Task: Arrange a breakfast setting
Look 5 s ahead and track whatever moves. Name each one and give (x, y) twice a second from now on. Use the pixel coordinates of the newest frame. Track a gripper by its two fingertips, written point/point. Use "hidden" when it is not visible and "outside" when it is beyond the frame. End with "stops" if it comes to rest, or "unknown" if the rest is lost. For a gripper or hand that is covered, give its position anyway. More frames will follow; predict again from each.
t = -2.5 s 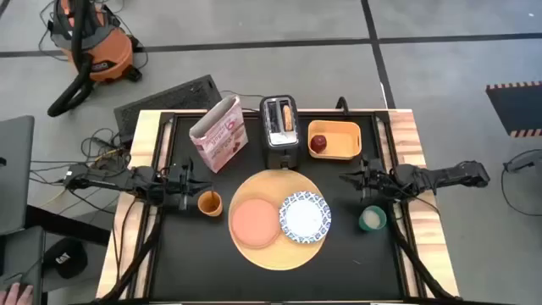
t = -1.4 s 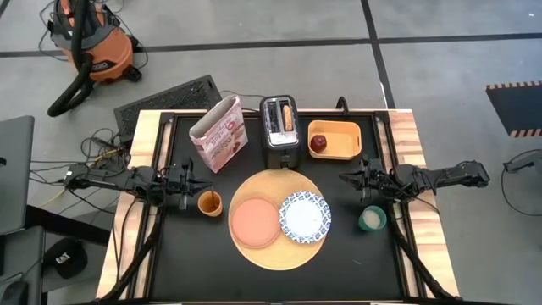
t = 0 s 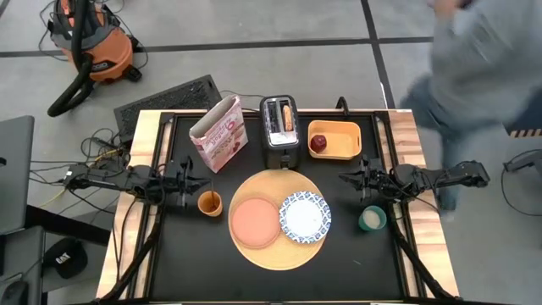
robot's left gripper: (211, 181)/(211, 181) (209, 175)/(208, 180) (191, 155)/(190, 172) (178, 132)/(183, 147) (185, 136)/(194, 150) (190, 143)/(200, 156) (195, 146)/(206, 158) (201, 142)/(213, 154) (209, 143)/(218, 154) (213, 148)/(214, 149) (211, 145)/(211, 146)

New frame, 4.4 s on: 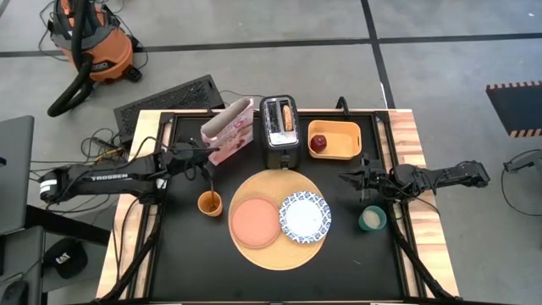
pink cereal box: (228, 132) (229, 130) (227, 132) (242, 146) (257, 160) (269, 170) (273, 173) (273, 173) (281, 163) (287, 159) (279, 163)
robot's left gripper: (214, 149)/(214, 150) (211, 146)/(211, 146) (205, 147)/(205, 147) (210, 158)/(210, 158) (226, 165)/(226, 165) (241, 169)/(241, 169) (244, 171)/(244, 171) (244, 170)/(244, 170) (232, 153)/(233, 164) (227, 147)/(231, 168) (247, 152)/(246, 175)
robot's right gripper: (338, 174)/(339, 172) (339, 172)/(339, 170) (339, 175)/(339, 166) (340, 174)/(340, 163) (334, 173)/(334, 162) (319, 178)/(320, 164) (297, 181)/(297, 167) (291, 174)/(291, 173) (300, 163)/(300, 162) (313, 158)/(313, 157) (299, 163)/(299, 163)

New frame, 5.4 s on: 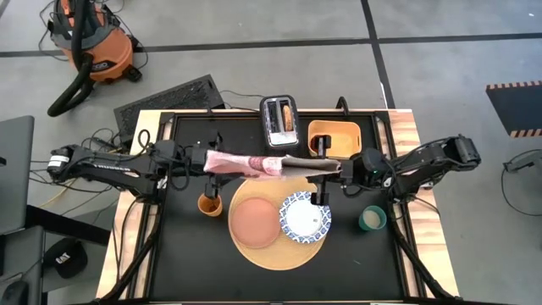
pink cereal box: (271, 166) (267, 165) (256, 171) (255, 182) (268, 192) (276, 194) (282, 196) stops
robot's left gripper: (245, 155)/(244, 173) (243, 160)/(243, 168) (219, 159)/(219, 166) (230, 179)/(229, 186) (237, 180)/(237, 187) (243, 181)/(243, 188) (250, 183)/(250, 191) (250, 182)/(250, 190) (251, 180)/(251, 188) (249, 181)/(249, 189) (245, 178)/(245, 186)
robot's right gripper: (296, 164)/(296, 164) (295, 166)/(296, 160) (319, 179)/(320, 165) (333, 193)/(333, 182) stops

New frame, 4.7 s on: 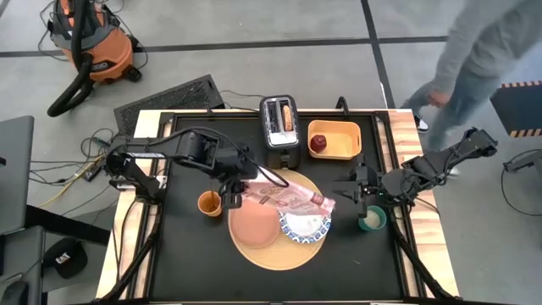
pink cereal box: (284, 194) (280, 197) (285, 197) (287, 196) (288, 195) (289, 194) (286, 202) (293, 198) (293, 201) (292, 198) (291, 197)
robot's left gripper: (248, 180)/(247, 188) (246, 180)/(246, 188) (251, 179)/(250, 187) (252, 179)/(251, 187) (257, 180)/(256, 188) (257, 180)/(255, 188) (254, 185)/(253, 193) (259, 183)/(258, 191) stops
robot's right gripper: (333, 190)/(334, 180) (333, 189)/(333, 178) (310, 193)/(310, 183) (298, 189)/(298, 187) (291, 189)/(291, 188) (289, 185)/(289, 184) (301, 180)/(301, 179) (325, 179)/(325, 178) (333, 173)/(333, 172) (337, 169)/(337, 168) (337, 169)/(337, 168)

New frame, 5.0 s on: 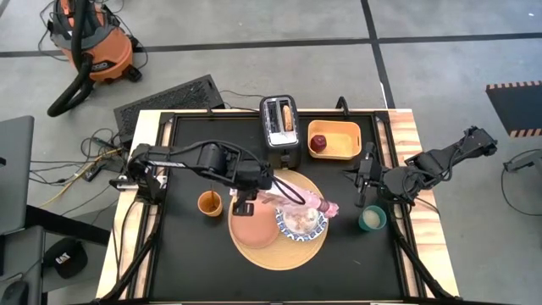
pink cereal box: (291, 197) (292, 197) (292, 197) (291, 196) (290, 196) (290, 199) (290, 200) (288, 200) (286, 204) (286, 201) (280, 200)
robot's left gripper: (258, 182)/(258, 190) (259, 182)/(258, 190) (259, 181)/(258, 189) (256, 180)/(256, 188) (257, 181)/(257, 189) (256, 183)/(256, 191) (256, 182)/(255, 190) (253, 186)/(252, 195) (252, 180)/(251, 189) (254, 186)/(252, 194) (246, 186)/(245, 194)

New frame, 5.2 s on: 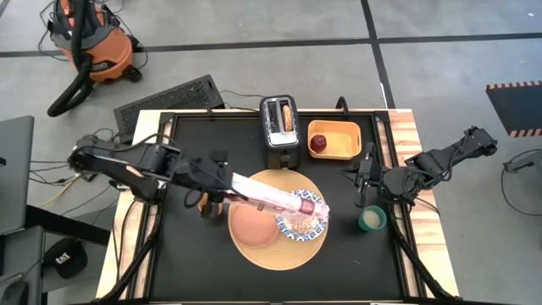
pink cereal box: (278, 199) (263, 191) (252, 181) (248, 172) (246, 164) (244, 159) (242, 156) (236, 147) (230, 128) (220, 117) (214, 119)
robot's left gripper: (239, 185)/(238, 193) (229, 183)/(229, 191) (223, 176)/(223, 183) (218, 170)/(218, 177) (219, 161)/(219, 169) (218, 159)/(218, 167) (216, 156)/(217, 166) (199, 141)/(203, 159) (185, 124)/(195, 139) (193, 139)/(199, 155) (195, 148)/(199, 165)
robot's right gripper: (337, 169)/(337, 168) (336, 171)/(336, 170) (326, 174)/(330, 162) (309, 182)/(313, 166) (291, 180)/(294, 163) (292, 168)/(294, 157) (291, 159)/(292, 154) (281, 148)/(282, 143) (273, 122)/(275, 118) (247, 116)/(247, 112) (233, 118)/(234, 114)

